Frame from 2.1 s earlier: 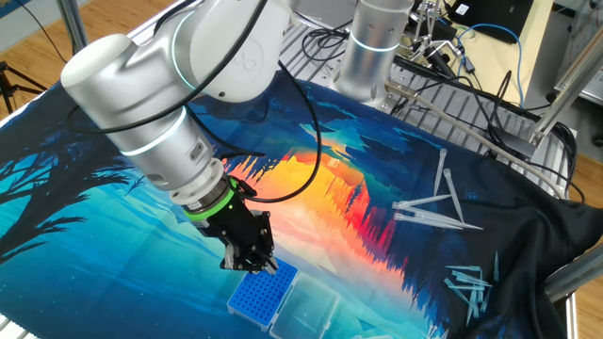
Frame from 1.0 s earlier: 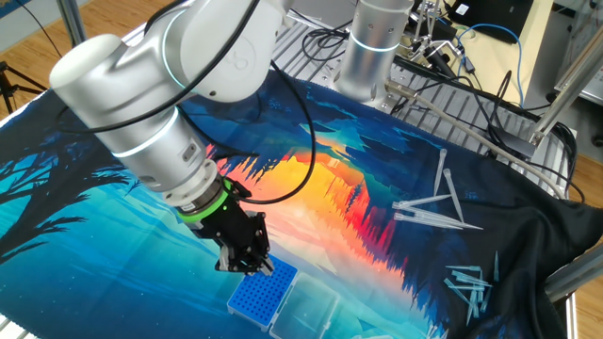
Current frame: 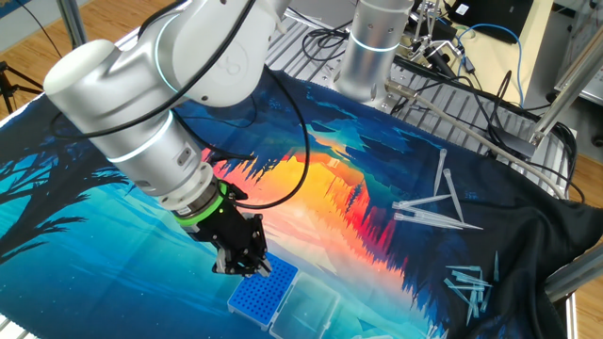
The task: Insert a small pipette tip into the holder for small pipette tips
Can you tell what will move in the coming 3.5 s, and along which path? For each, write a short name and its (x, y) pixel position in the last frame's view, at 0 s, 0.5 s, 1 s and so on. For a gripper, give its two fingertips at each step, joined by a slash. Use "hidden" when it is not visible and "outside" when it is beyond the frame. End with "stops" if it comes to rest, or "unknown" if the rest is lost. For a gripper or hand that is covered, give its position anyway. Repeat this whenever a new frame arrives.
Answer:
gripper: (269, 275)/(270, 273) (267, 277)/(268, 275) (268, 277)/(268, 276) (266, 278)/(267, 277) (265, 279)/(266, 278) (265, 279)/(266, 278) (265, 280)/(266, 278) (261, 285)/(266, 276)

